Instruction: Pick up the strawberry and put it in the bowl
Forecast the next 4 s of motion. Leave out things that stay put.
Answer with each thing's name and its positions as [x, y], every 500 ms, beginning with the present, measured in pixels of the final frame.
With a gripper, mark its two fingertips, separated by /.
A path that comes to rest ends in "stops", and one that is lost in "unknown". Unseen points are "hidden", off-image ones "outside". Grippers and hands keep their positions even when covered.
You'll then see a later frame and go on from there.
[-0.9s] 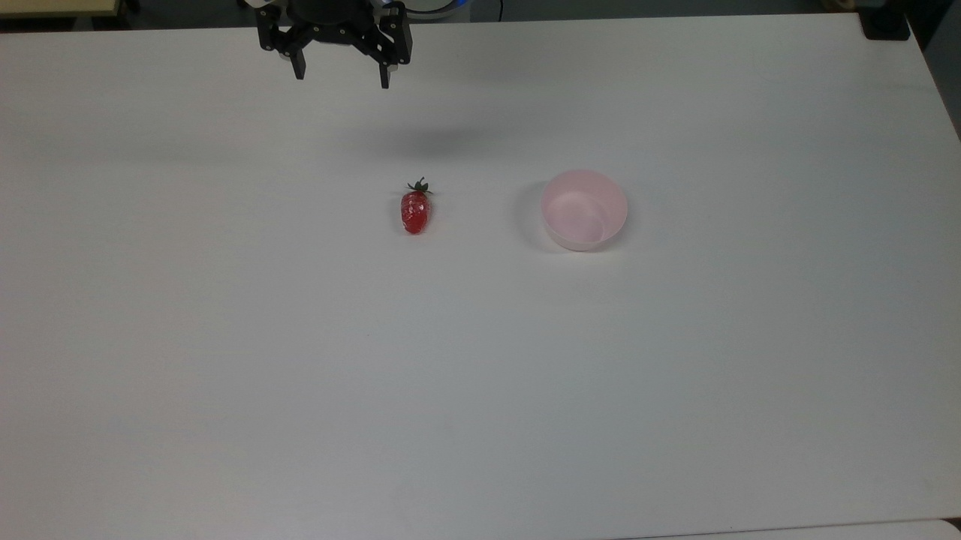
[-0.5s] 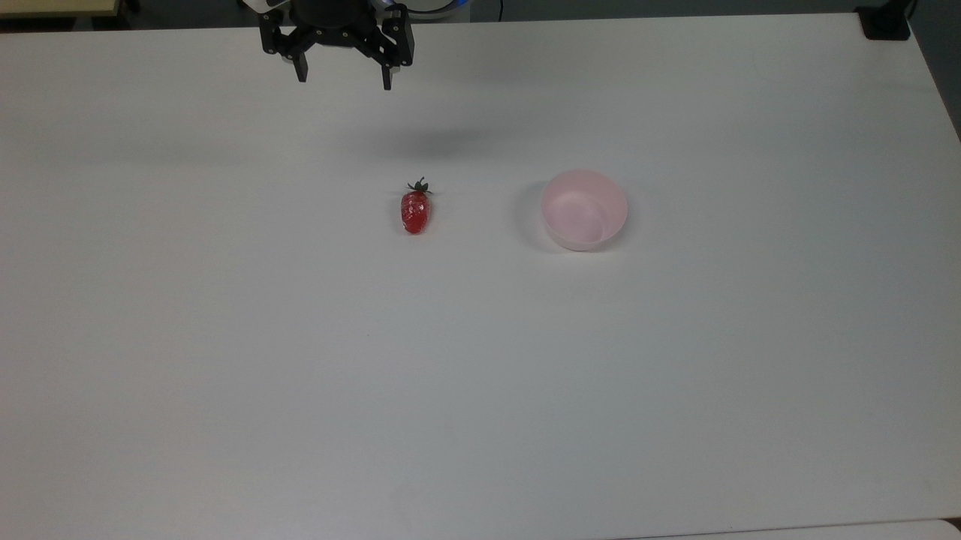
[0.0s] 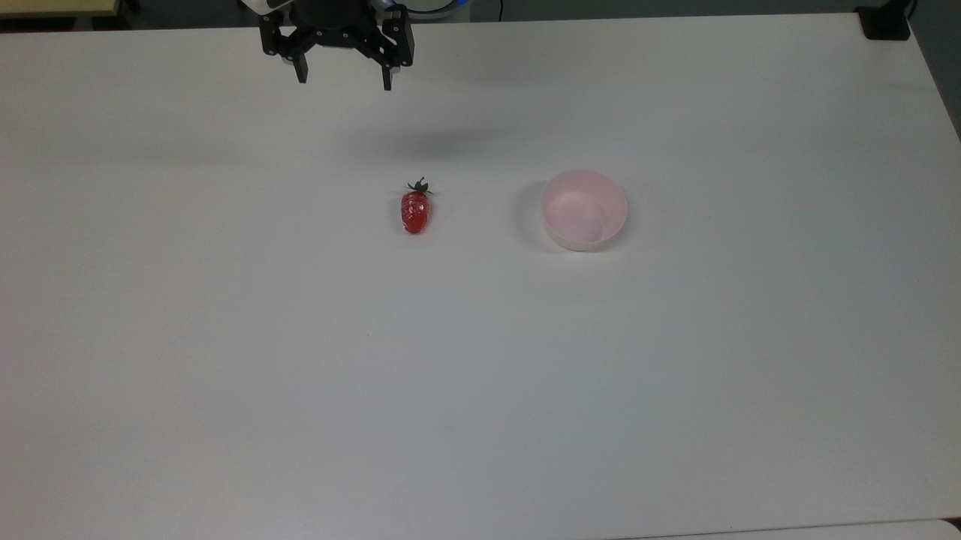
red strawberry: [416, 208] [416, 208] [416, 208] [417, 208] [422, 208] [443, 206] [540, 190] [563, 209] [568, 216]
gripper: [309, 79]/[385, 85] [315, 96]/[391, 100] [372, 181]/[438, 180] [392, 217]/[444, 213] [407, 220]/[434, 218] [425, 218]/[454, 216] [531, 198]/[563, 195] [538, 194]/[598, 190] [407, 141]/[481, 149]

